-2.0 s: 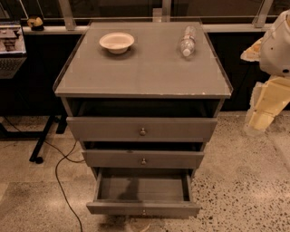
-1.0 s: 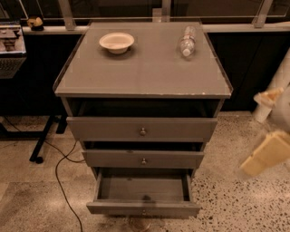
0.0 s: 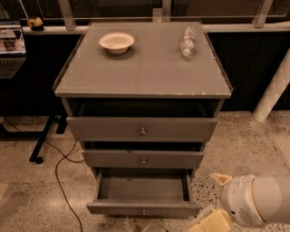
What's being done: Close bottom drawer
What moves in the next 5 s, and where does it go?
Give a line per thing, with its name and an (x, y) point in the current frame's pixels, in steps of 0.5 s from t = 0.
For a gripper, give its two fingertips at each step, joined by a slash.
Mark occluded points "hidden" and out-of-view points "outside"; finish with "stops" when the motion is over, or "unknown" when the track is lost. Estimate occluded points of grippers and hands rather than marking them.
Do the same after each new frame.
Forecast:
robot gripper with yellow fingers: (210, 175)/(186, 230) (205, 181)/(186, 227) (195, 191)/(184, 217) (191, 200)/(189, 206) (191, 200)/(190, 205) (185, 198)/(184, 202) (179, 195)/(178, 199) (175, 196)/(174, 200) (173, 198)/(172, 201) (172, 200)/(172, 203) (175, 203)/(174, 206)

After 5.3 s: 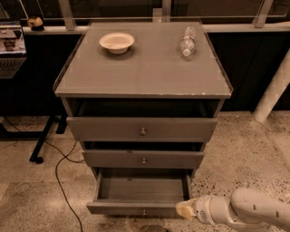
robot gripper with yellow fingers: (176, 204)/(176, 208) (178, 211)/(178, 214) (179, 216)/(179, 219) (179, 219)/(179, 222) (179, 221)/(179, 224) (179, 223)/(179, 226) (178, 221)/(177, 224) (175, 218)/(175, 220) (174, 213)/(174, 215) (175, 209)/(174, 212) (175, 206)/(175, 209)

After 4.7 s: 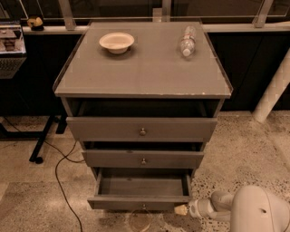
gray wooden drawer with knob: (143, 188) (143, 184) (144, 179) (144, 179) (144, 179) (143, 174) (144, 170) stops
robot gripper with yellow fingers: (175, 208)/(175, 211) (174, 205)/(174, 208) (172, 201)/(172, 203) (172, 200)/(172, 202) (173, 197)/(173, 199) (173, 190)/(173, 192) (173, 187)/(173, 189) (173, 183)/(173, 186) (174, 184)/(174, 187) (175, 188)/(175, 190) (177, 191)/(177, 194)

